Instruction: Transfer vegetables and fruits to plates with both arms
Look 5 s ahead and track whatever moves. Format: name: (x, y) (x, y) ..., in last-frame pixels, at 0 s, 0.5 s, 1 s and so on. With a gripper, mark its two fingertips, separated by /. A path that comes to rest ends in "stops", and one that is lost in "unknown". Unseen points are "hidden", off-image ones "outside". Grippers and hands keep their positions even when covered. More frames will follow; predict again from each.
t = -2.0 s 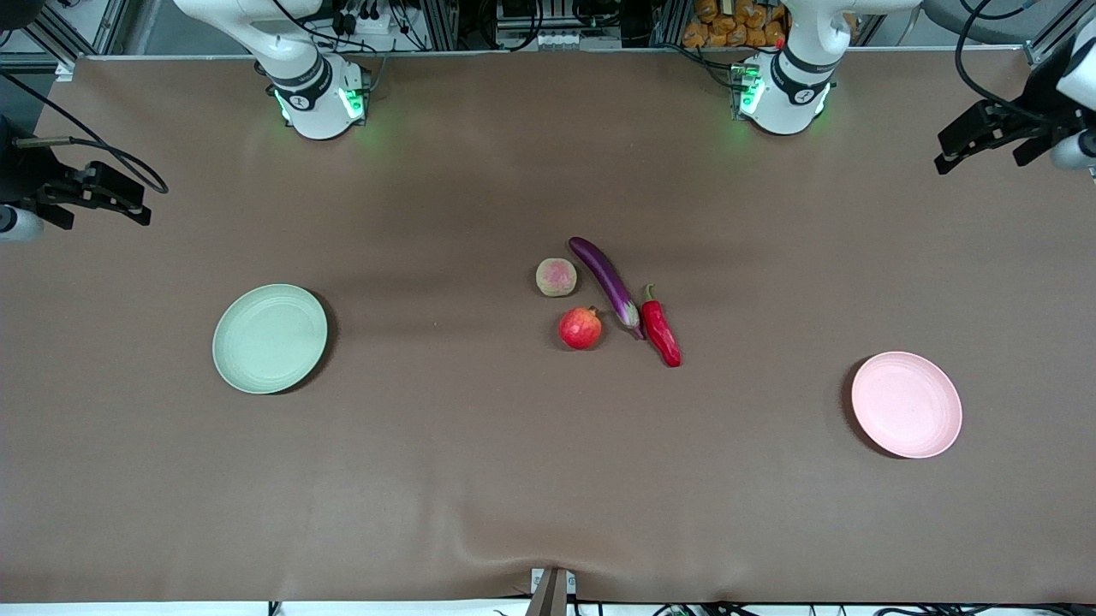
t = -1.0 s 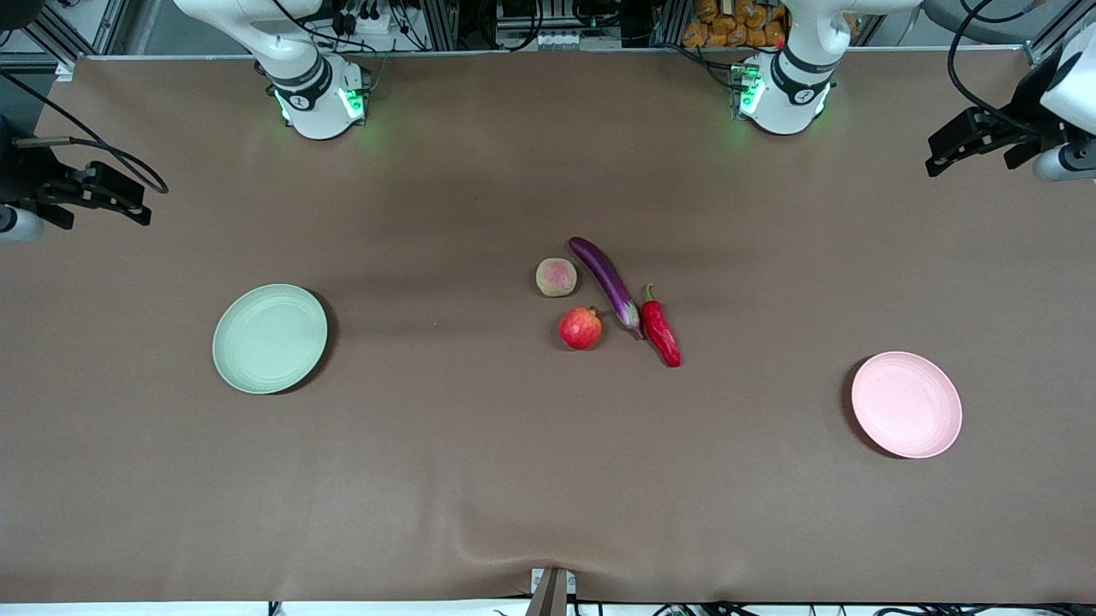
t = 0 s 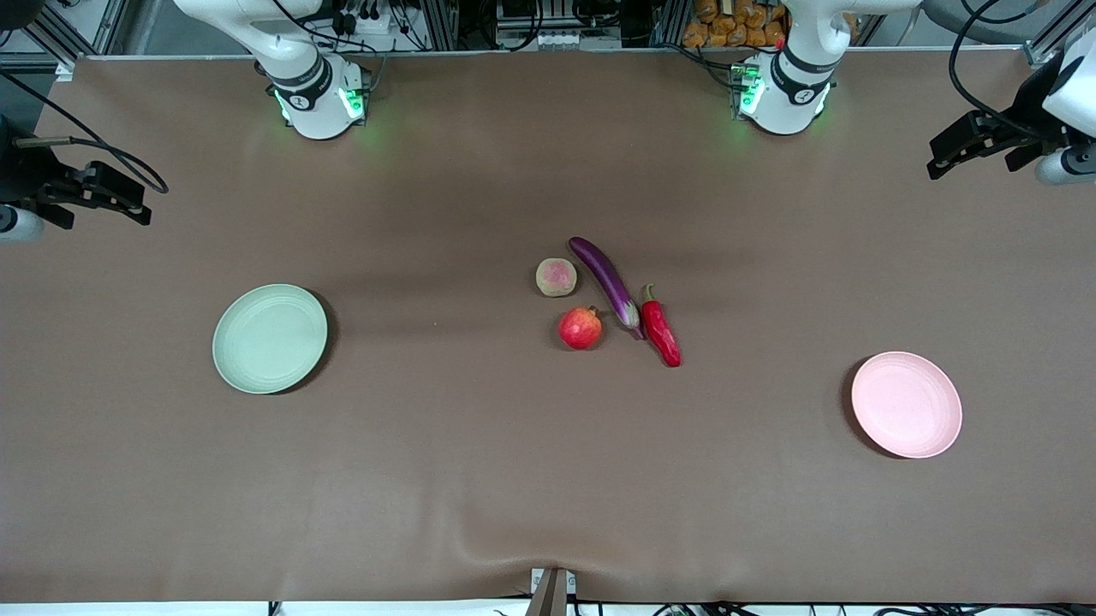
red chili pepper: (659, 329) (659, 329) (659, 329) (659, 329) (659, 329) (659, 329) (659, 329) (738, 329) (817, 329) (887, 348) (917, 379)
robot's left gripper: (933, 174)/(1004, 166) (929, 178)/(999, 170) (925, 181)/(995, 173) (873, 227)/(938, 222) (750, 286)/(803, 273) (672, 346)/(710, 324) (655, 351)/(683, 329) (665, 349)/(678, 339) (777, 347)/(793, 339) (895, 364)/(915, 361) (903, 394)/(922, 392)
robot's right gripper: (75, 222)/(146, 218) (75, 222)/(147, 218) (76, 222)/(147, 218) (76, 222)/(147, 218) (76, 221)/(148, 217) (77, 221)/(148, 217) (82, 221)/(153, 217) (89, 227)/(159, 222) (104, 250)/(172, 246) (207, 278)/(267, 282) (375, 320)/(425, 334)

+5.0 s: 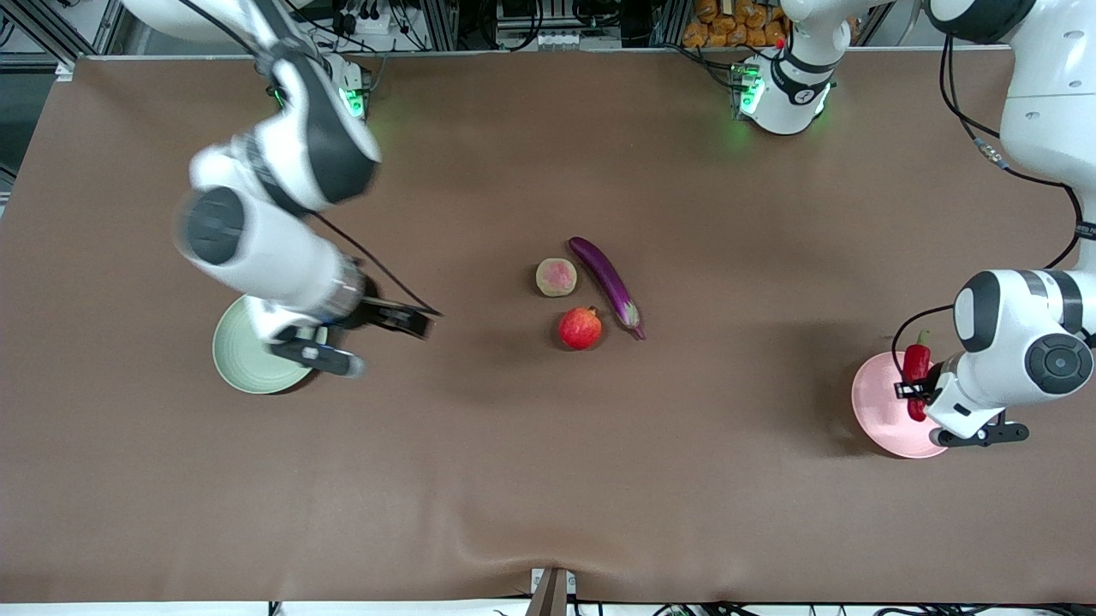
red chili pepper: (916, 378) (935, 391) (938, 403) (925, 406) stops
red pomegranate: (581, 329) (581, 329) (581, 329) (581, 329) (580, 329) (579, 329) (575, 333) (532, 336) (445, 334) (378, 327) (311, 319)
purple eggplant: (608, 284) (608, 284) (608, 284) (608, 284) (608, 284) (608, 284) (608, 284) (608, 284) (613, 290) (627, 306) (641, 322)
robot's left gripper: (904, 393)/(922, 391) (921, 407)/(940, 406) (926, 418)/(945, 417) (915, 421)/(956, 419) (871, 418)/(919, 410) (771, 381)/(815, 364) (702, 336)/(745, 313) (652, 305)/(693, 280) (606, 281)/(641, 256) (590, 281)/(623, 257) (600, 292)/(614, 282)
robot's right gripper: (369, 319)/(419, 332) (485, 333)/(528, 353) (526, 332)/(564, 354) (542, 324)/(576, 351) (553, 314)/(586, 342) (564, 312)/(594, 339) (570, 317)/(596, 339) (520, 322)/(548, 346) (392, 325)/(431, 341) (292, 325)/(332, 331) (259, 311)/(295, 312)

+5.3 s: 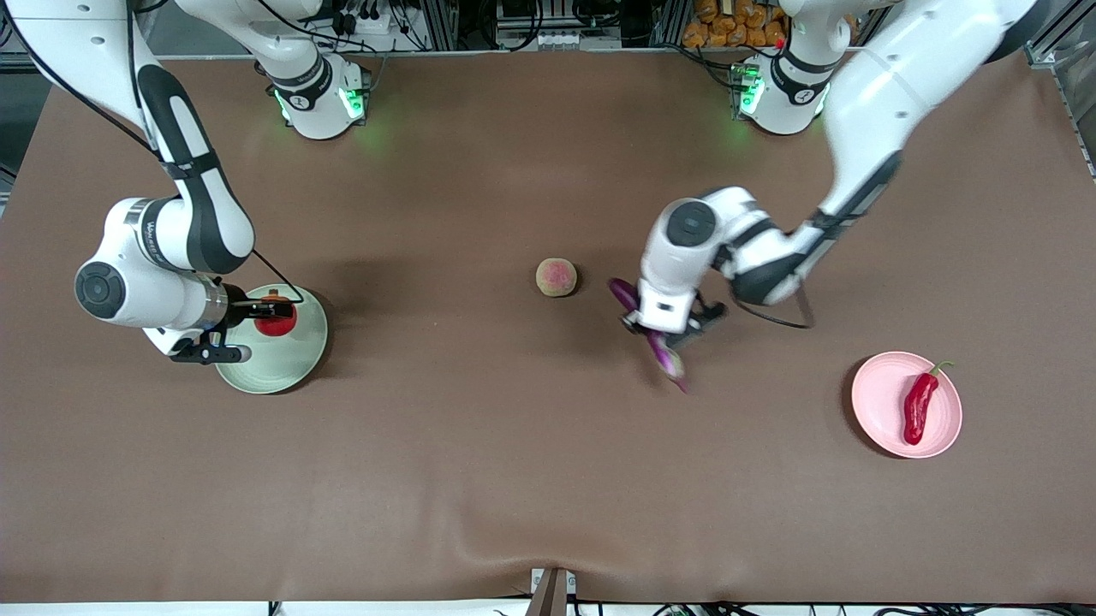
purple eggplant: (649, 330) (741, 348) (834, 367) (895, 381) (901, 388) (908, 396) stops
pale pink peach: (557, 277) (557, 277) (557, 277) (557, 277) (557, 277) (557, 277) (557, 277) (555, 281) (501, 312) (406, 351) (331, 356)
robot's left gripper: (641, 329)/(656, 320) (747, 365)/(766, 358) (845, 375)/(866, 373) (895, 379)/(917, 378) (893, 389)/(913, 388) (886, 392)/(935, 390) (887, 398)/(942, 398) (907, 377)/(974, 377) (900, 353)/(971, 354) (911, 300)/(981, 292) (925, 229)/(997, 221)
robot's right gripper: (251, 312)/(286, 312) (250, 305)/(285, 305) (240, 304)/(284, 304) (344, 289)/(389, 304) (469, 263)/(511, 286) (530, 263)/(567, 286) (536, 262)/(572, 286) (547, 260)/(575, 280) (506, 289)/(537, 307) (378, 339)/(414, 351) (307, 343)/(345, 350)

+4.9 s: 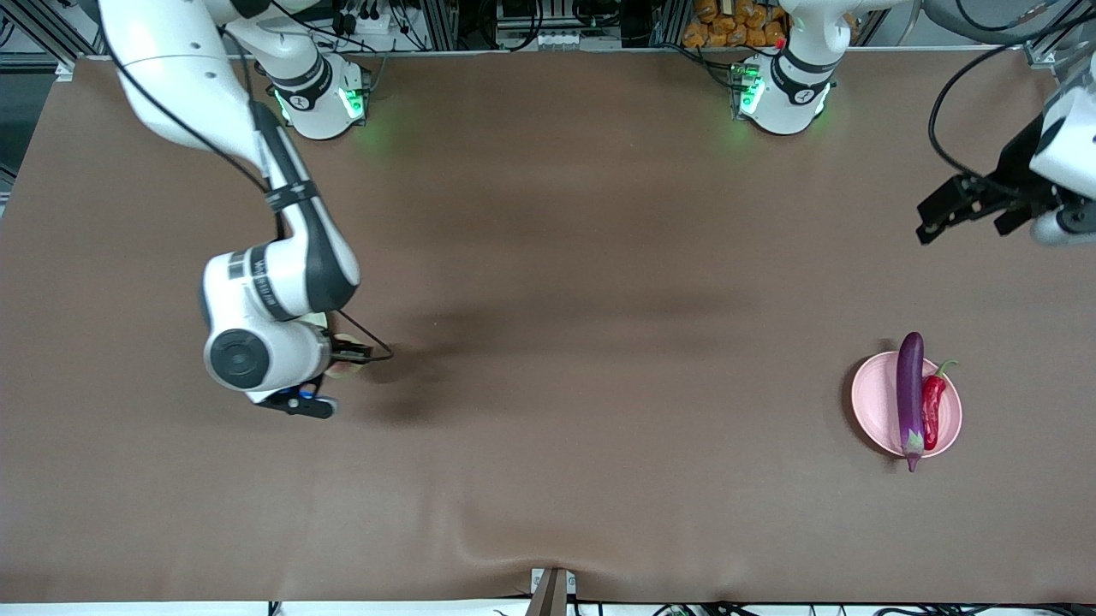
pale pink peach: (342, 354) (280, 362) stops
robot's left gripper: (922, 241)/(993, 233) (914, 194)/(986, 187) (917, 183)/(991, 180) (921, 171)/(996, 168) (921, 170)/(996, 168) (924, 168)/(1000, 166) (927, 167)/(1003, 165) (930, 167)/(1007, 164) (939, 164)/(1016, 161) (940, 165)/(1017, 162) (936, 174)/(1012, 171)
robot's right gripper: (321, 342)/(359, 349) (251, 349)/(288, 351) (254, 346)/(293, 347) (244, 357)/(290, 357) (164, 347)/(218, 344) (79, 271)/(145, 264) (73, 168)/(147, 162) (63, 196)/(139, 192) (69, 207)/(145, 202) stops

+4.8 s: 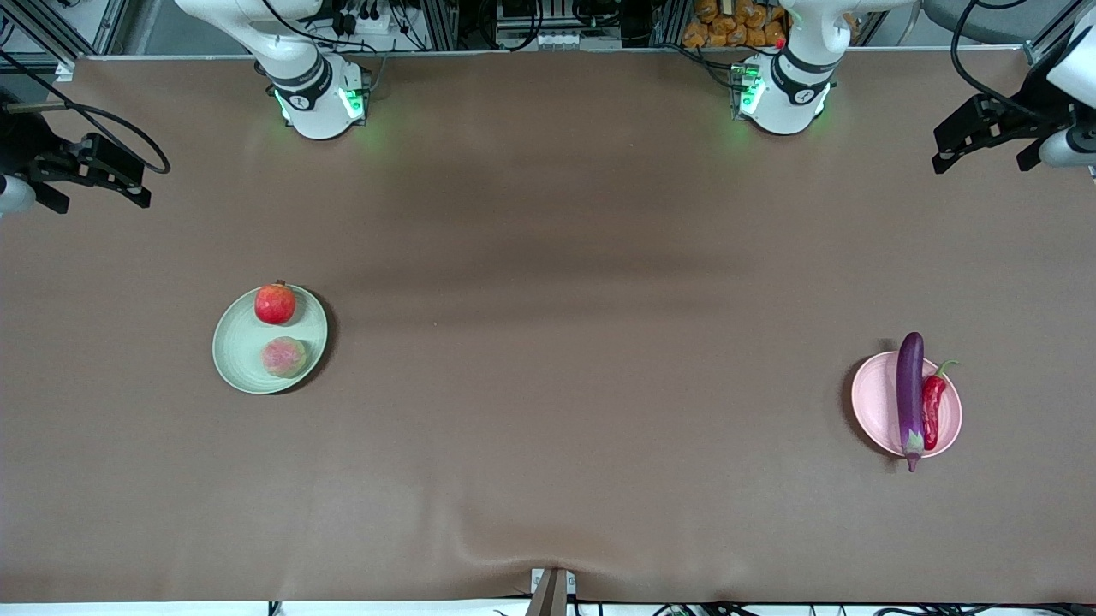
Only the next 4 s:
robot's left gripper: (938, 168)/(1015, 165) (936, 174)/(1013, 171) (938, 174)/(1014, 171) (944, 175)/(1021, 171) (944, 175)/(1021, 171) (943, 178)/(1019, 174) (936, 187)/(1011, 184) (935, 190)/(1009, 186) (951, 221)/(1024, 216)
robot's right gripper: (71, 207)/(146, 201) (72, 204)/(148, 199) (77, 202)/(153, 196) (77, 202)/(152, 195) (69, 196)/(144, 192) (66, 192)/(140, 189) (68, 191)/(142, 187) stops

